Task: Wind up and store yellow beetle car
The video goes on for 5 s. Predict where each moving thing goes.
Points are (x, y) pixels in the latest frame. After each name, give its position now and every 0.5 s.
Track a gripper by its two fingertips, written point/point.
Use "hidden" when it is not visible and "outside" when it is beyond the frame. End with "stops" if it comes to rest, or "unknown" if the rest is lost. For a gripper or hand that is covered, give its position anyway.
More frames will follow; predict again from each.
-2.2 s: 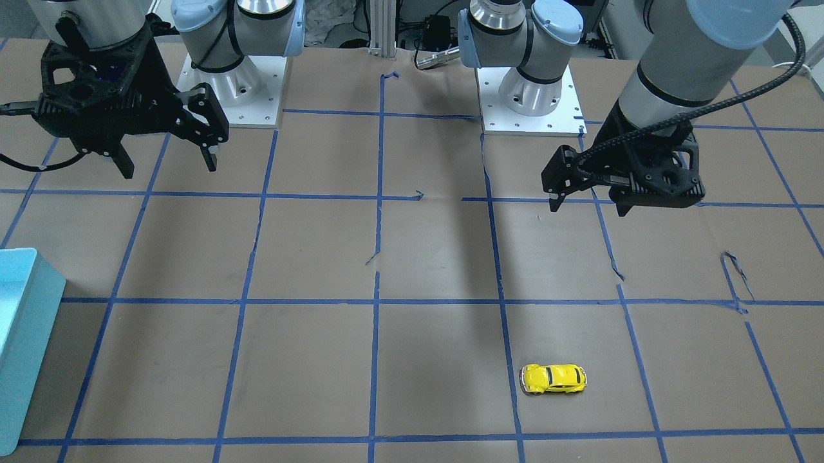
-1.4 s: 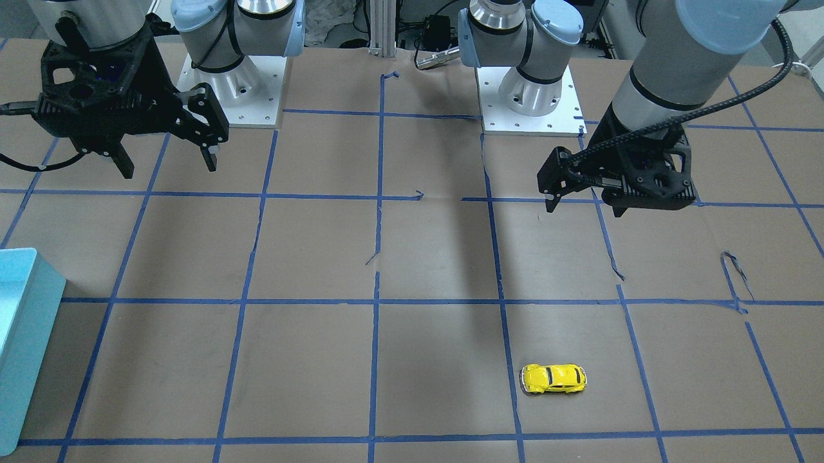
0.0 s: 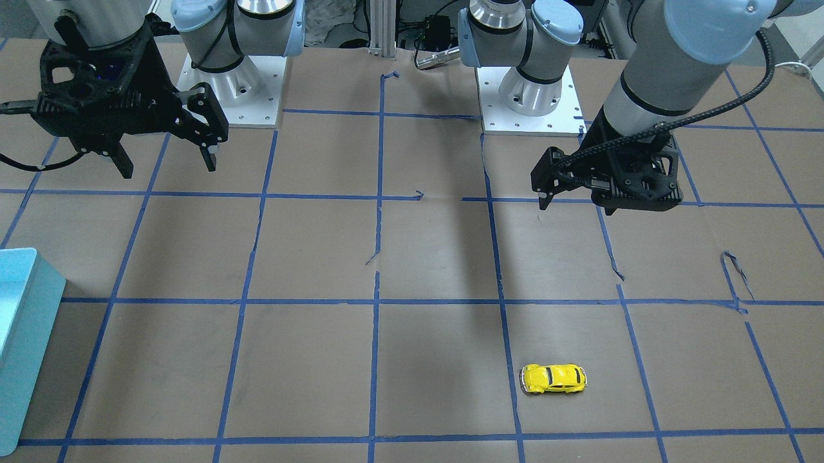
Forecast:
robot's left gripper: (603, 209)/(543, 205) (601, 209)/(542, 205) (599, 210)/(541, 206) (598, 210)/(540, 206) (598, 211)/(540, 206) (600, 214)/(542, 211) (603, 230)/(550, 242) (592, 262)/(571, 304) (568, 303)/(574, 354) (563, 339)/(574, 389) (556, 350)/(569, 399)

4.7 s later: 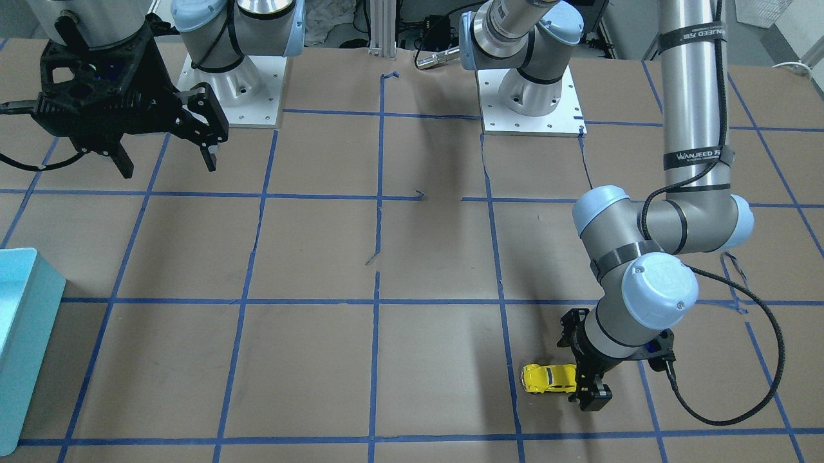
yellow beetle toy car: (554, 378) (554, 378) (544, 378) (528, 378) (511, 378) (501, 373) (516, 371) (550, 374) (584, 377) (580, 375) (574, 373)
robot's left gripper: (561, 347)/(573, 397) (553, 351)/(567, 399) (554, 357)/(565, 395) (558, 370)/(566, 394) (521, 371)/(529, 396) (499, 358)/(504, 383) (512, 360)/(515, 384) (544, 366)/(549, 390) (586, 367)/(592, 391) (625, 365)/(630, 388) (654, 360)/(665, 396)

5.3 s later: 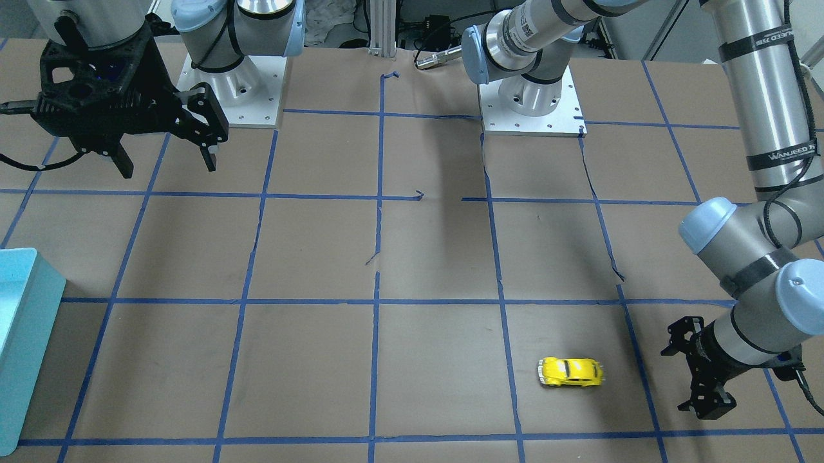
yellow beetle toy car: (570, 372) (370, 359) (169, 347) (108, 343) stops
robot's left gripper: (664, 357)/(680, 407) (678, 353)/(679, 403) (699, 296)/(674, 340) (739, 230)/(689, 264) (668, 223)/(603, 245) (607, 225)/(541, 239) (605, 213)/(536, 216) (618, 198)/(551, 196) stops
robot's right gripper: (210, 167)/(134, 174) (210, 167)/(134, 174) (210, 167)/(134, 174) (212, 167)/(136, 175) (196, 172)/(130, 205) (135, 221)/(101, 277) (95, 291)/(89, 347) (97, 316)/(99, 366) (95, 323)/(97, 371) (97, 325)/(99, 369) (100, 331)/(102, 361)

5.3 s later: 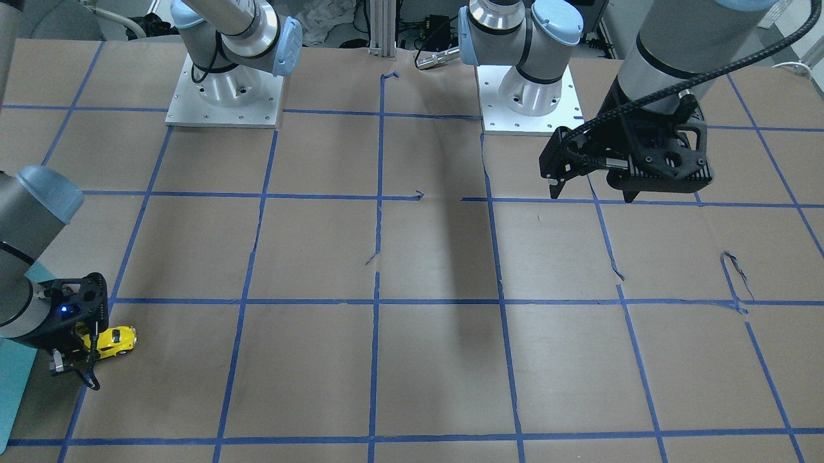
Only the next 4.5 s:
yellow beetle toy car: (104, 342) (48, 341) (6, 340) hidden hidden hidden hidden hidden hidden hidden
robot's right gripper: (93, 335)/(94, 356) (70, 333)/(66, 357) outside outside outside outside (9, 267)/outside (134, 230)/(77, 278) (227, 202)/(154, 223) (228, 167)/(155, 170)

